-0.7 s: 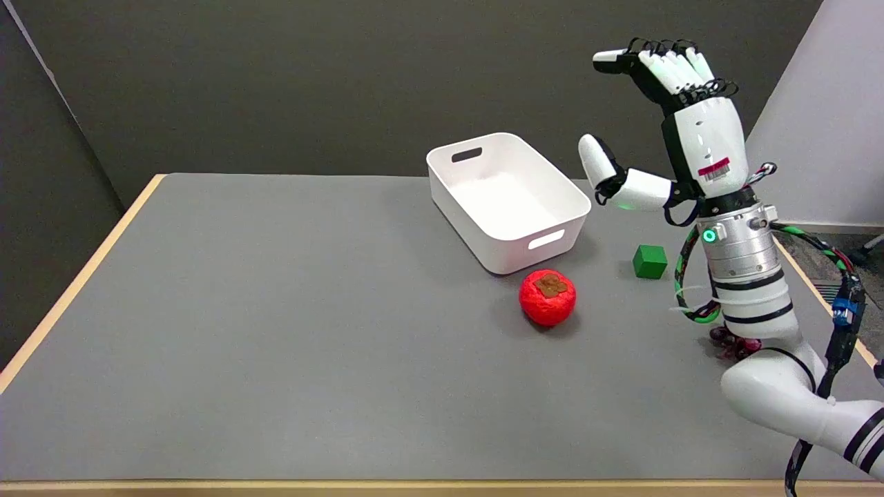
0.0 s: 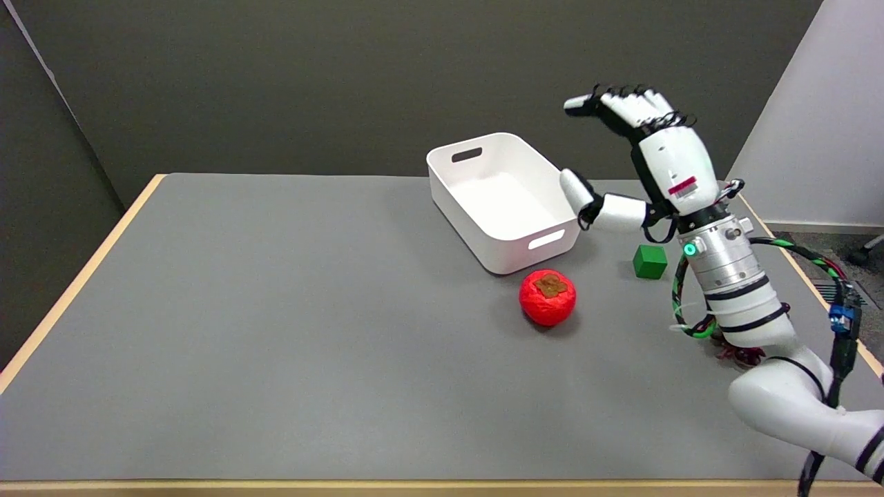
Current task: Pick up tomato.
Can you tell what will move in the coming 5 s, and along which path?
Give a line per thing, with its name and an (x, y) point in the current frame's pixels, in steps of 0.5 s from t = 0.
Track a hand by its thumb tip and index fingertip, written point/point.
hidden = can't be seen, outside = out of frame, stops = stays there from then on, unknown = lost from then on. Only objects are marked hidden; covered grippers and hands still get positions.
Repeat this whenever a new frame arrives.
red tomato: (548, 297) (548, 297) (548, 297) (548, 297) (548, 297) (548, 297) (548, 297) (548, 297) (552, 299) (555, 269) (563, 194)
white five-fingered robot hand: (565, 174)/(566, 106) (582, 229)/(579, 169) (583, 271)/(578, 216) (559, 294)/(556, 240) (536, 312)/(535, 258) (517, 312)/(517, 258) (520, 315)/(521, 264) (524, 319)/(525, 269) (529, 329)/(533, 274) (529, 307)/(538, 242) (531, 239)/(546, 163)

